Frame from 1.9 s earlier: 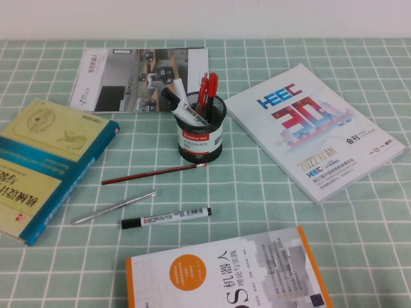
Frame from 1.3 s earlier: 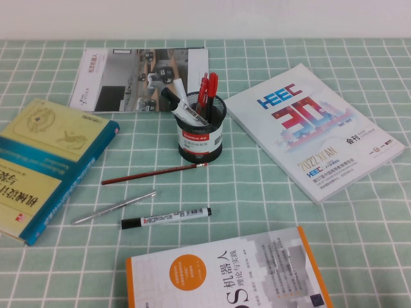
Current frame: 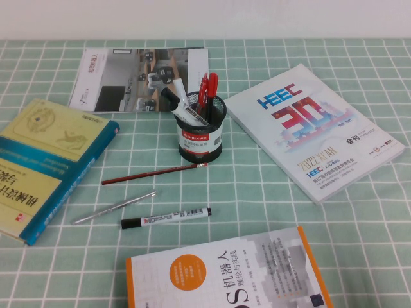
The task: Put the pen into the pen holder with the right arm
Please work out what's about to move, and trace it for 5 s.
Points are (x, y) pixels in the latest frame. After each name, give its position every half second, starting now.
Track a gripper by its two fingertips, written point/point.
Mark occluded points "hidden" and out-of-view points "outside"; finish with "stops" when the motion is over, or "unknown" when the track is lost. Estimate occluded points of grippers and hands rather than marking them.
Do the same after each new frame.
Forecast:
white marker with black cap: (166, 218) (166, 218) (166, 218) (166, 218) (166, 218) (166, 218) (166, 218) (165, 207) (165, 202) (164, 199) (163, 194)
silver pen: (114, 208) (114, 208) (114, 208) (114, 208) (114, 208) (114, 208) (114, 208) (114, 208) (114, 208) (113, 204) (112, 198)
robot's right gripper: outside outside outside (305, 173)/(305, 173) (202, 180)/(202, 180) (175, 210)/(173, 194) (166, 235)/(163, 218) (159, 225)/(156, 209) (162, 219)/(160, 207) (168, 213)/(166, 201) (159, 189)/(157, 178)

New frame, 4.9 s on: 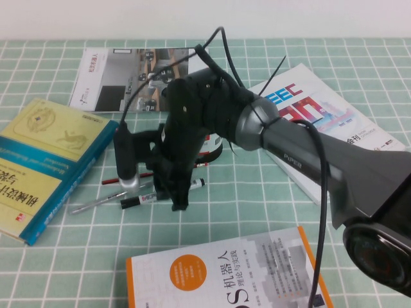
white marker with black cap: (163, 194) (164, 197) (164, 177) (164, 156) (178, 81) (201, 56) (205, 72) (203, 92) (201, 103) stops
robot's right gripper: (163, 195)/(161, 184) (163, 202)/(161, 191) (166, 205)/(165, 199) (164, 177)/(165, 169) (167, 94)/(173, 87) (201, 55)/(209, 53) (203, 68)/(210, 66) (203, 86)/(210, 84) (198, 79)/(222, 72) (270, 78)/(270, 77) (348, 164)/(348, 164)

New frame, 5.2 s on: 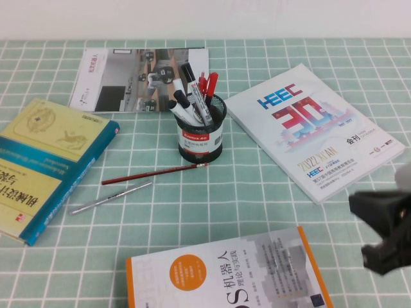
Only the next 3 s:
robot's right gripper: (355, 199)/(355, 199) outside outside stops

